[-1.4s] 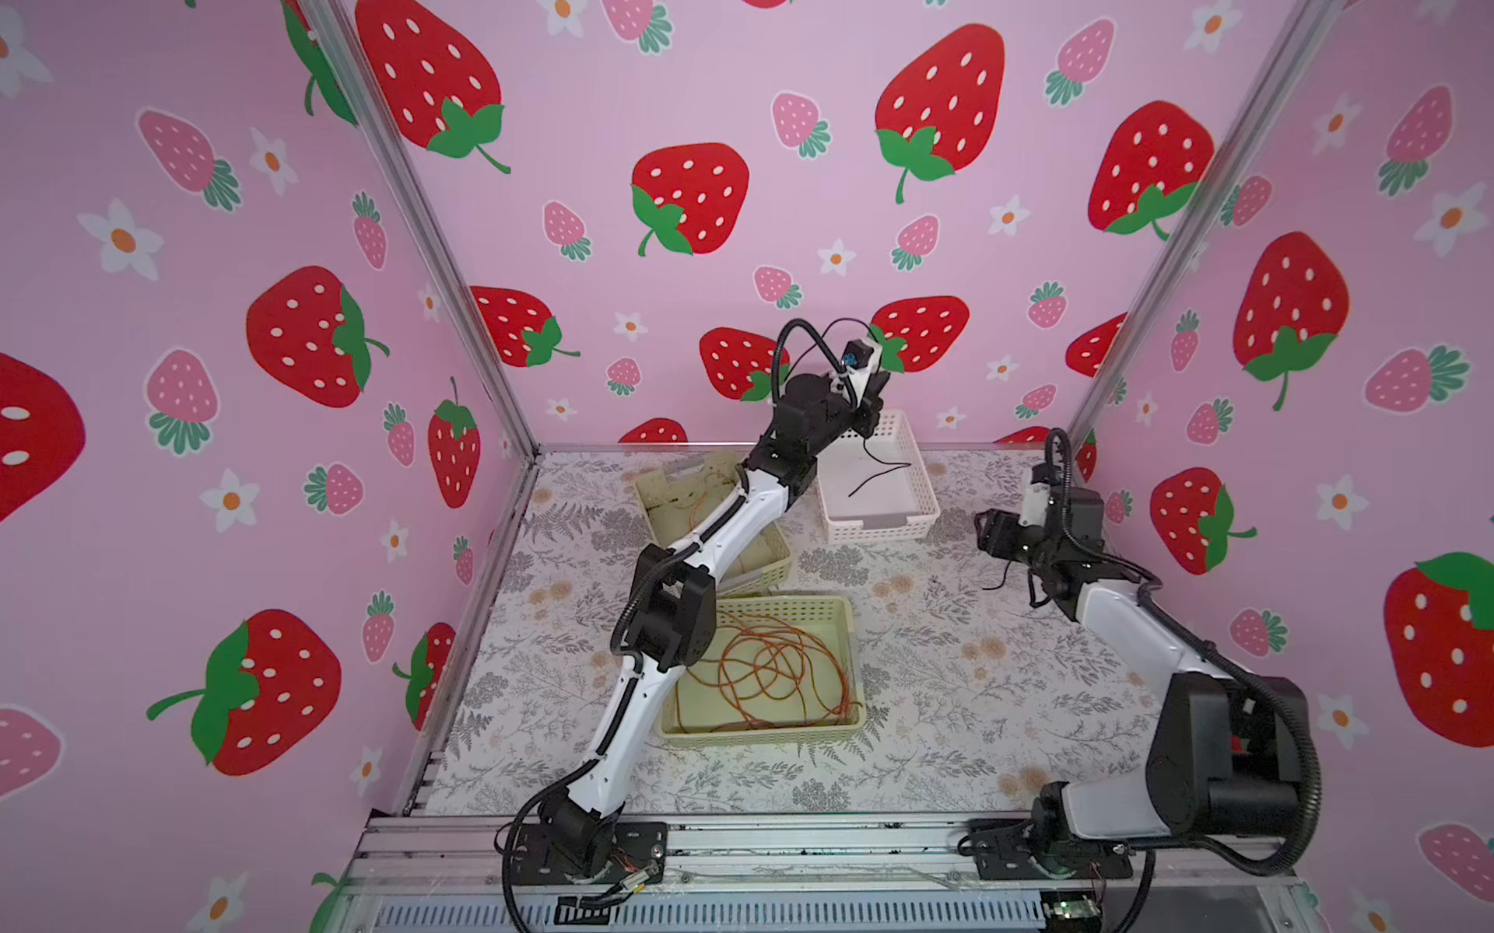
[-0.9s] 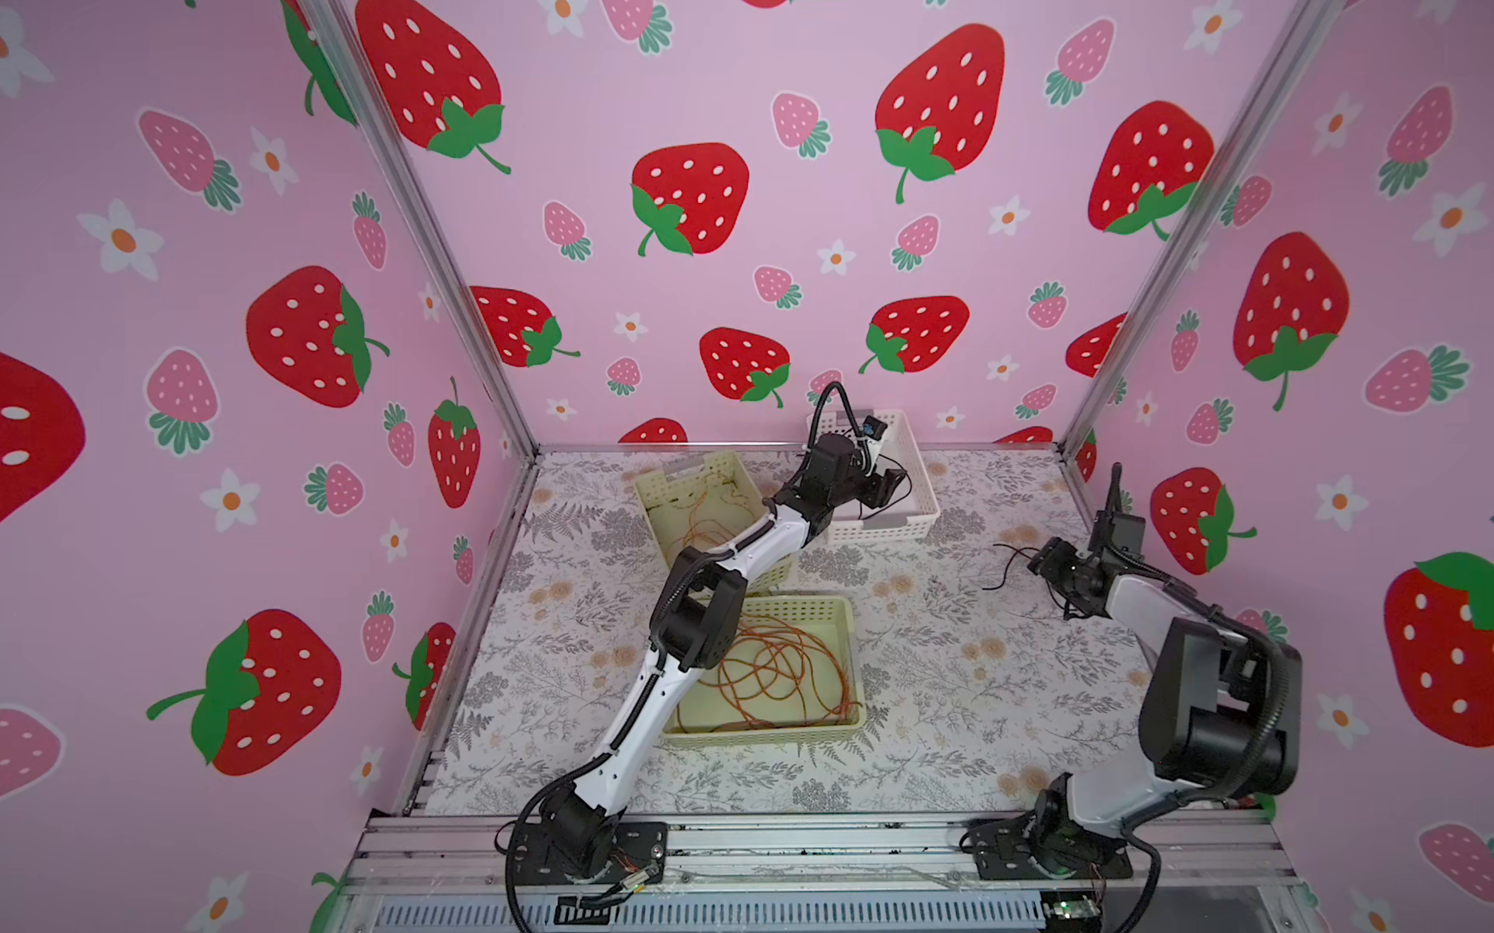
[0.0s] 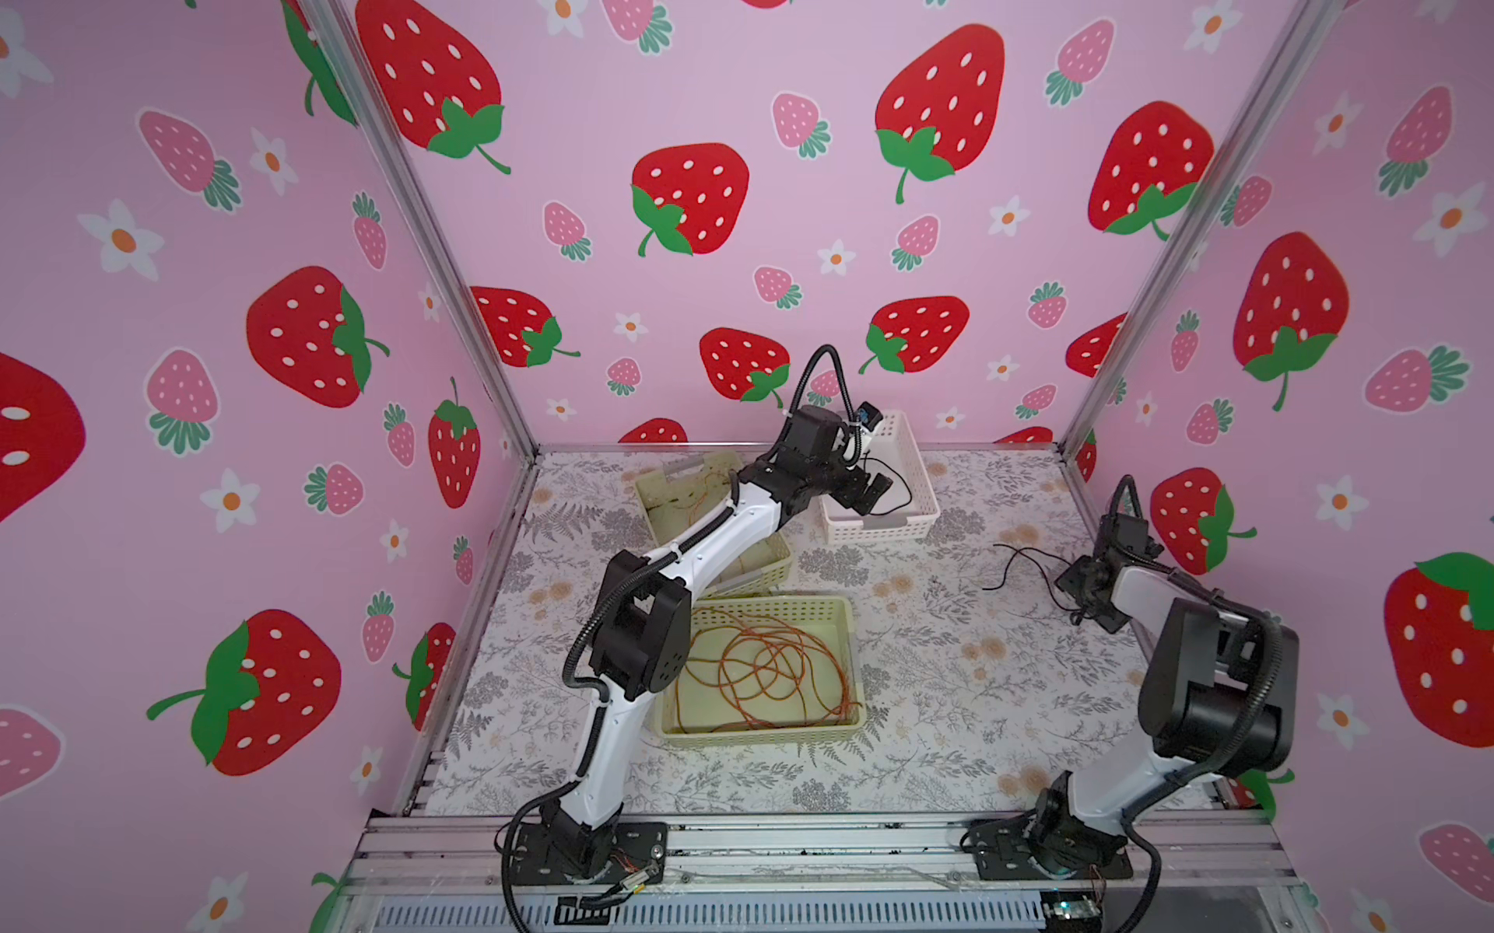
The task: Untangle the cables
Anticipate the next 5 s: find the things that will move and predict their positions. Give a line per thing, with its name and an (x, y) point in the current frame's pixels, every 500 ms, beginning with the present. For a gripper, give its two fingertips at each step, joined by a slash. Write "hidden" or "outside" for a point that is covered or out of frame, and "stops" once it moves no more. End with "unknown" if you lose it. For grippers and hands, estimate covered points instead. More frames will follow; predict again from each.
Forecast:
black cable: (1032, 569) (1031, 567) (1017, 563) (971, 553) (921, 464) (877, 417) (851, 464) stops
robot's left gripper: (850, 451)/(891, 484) (840, 449)/(881, 485) (826, 460)/(867, 494) (807, 436)/(852, 468) (760, 426)/(810, 449) (731, 437)/(785, 458) (701, 453)/(757, 473) (624, 488)/(690, 497) (536, 595)/(597, 581) (572, 582)/(630, 578) (599, 585)/(653, 582)
robot's right gripper: (1082, 581)/(1110, 611) (1096, 594)/(1118, 620) (1086, 578)/(1086, 579) (1031, 557)/(1031, 557) (1016, 411)/(1017, 411) (955, 352)/(955, 352) (887, 442)/(900, 441) (913, 416)/(972, 414) (988, 545)/(1048, 554) (980, 577)/(1037, 579) (981, 563)/(1039, 566)

